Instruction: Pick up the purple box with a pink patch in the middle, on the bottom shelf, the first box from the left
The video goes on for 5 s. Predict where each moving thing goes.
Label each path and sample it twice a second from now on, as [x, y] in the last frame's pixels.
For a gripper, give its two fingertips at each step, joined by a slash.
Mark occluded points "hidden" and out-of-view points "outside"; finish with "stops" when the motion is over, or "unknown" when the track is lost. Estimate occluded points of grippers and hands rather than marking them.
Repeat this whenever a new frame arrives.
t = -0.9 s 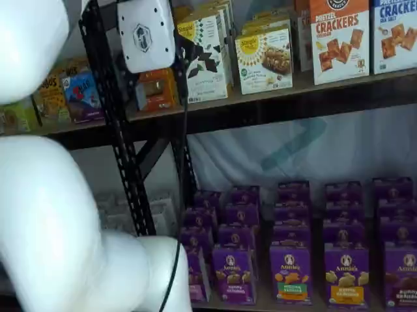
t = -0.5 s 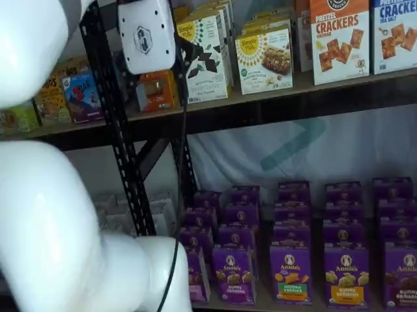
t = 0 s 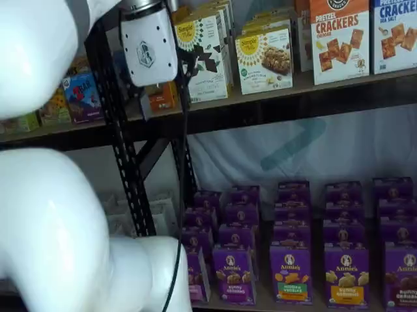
gripper: [148, 114]/[184, 109] [149, 141]/[183, 140] [162, 173]/[194, 170] [173, 203]/[202, 201] [178, 226]/[206, 224] [186, 245]/[213, 243] [190, 267]/[216, 266] [191, 277]/[217, 277] [193, 273]/[218, 274] [196, 263]/[219, 263] [197, 254]/[219, 253]

